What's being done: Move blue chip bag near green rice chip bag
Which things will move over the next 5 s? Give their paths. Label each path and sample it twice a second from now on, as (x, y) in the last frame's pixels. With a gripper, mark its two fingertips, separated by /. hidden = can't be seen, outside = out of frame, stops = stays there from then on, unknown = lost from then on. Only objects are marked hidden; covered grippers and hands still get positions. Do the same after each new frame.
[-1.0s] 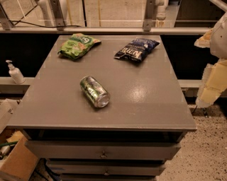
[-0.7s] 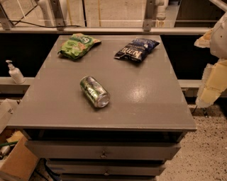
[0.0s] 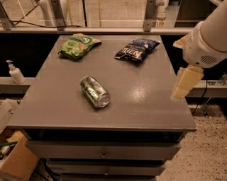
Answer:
blue chip bag: (137, 50) (137, 50) (137, 50) (137, 50) (137, 50) (137, 49) (137, 47) (134, 44) (126, 42) (110, 39) (97, 43)
robot gripper with yellow fingers: (175, 99)/(174, 45) (155, 85)/(158, 38) (140, 74)/(148, 35) (134, 67)/(144, 33) (131, 63)/(141, 34) (131, 59)/(138, 39) (131, 57)/(135, 43) (130, 50)/(132, 43) (122, 42)/(125, 36) (108, 38)/(110, 32) (95, 43)/(97, 36)

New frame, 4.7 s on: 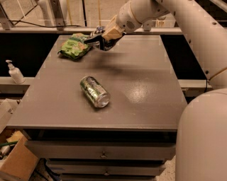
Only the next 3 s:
blue chip bag: (105, 38) (93, 45) (80, 51) (75, 52) (72, 53) stops
robot gripper with yellow fingers: (103, 37)/(105, 31) (91, 45)/(93, 39) (79, 54)/(82, 47) (74, 56)/(76, 49) (70, 58)/(72, 48) (71, 61)/(73, 42) (78, 64)/(81, 30)

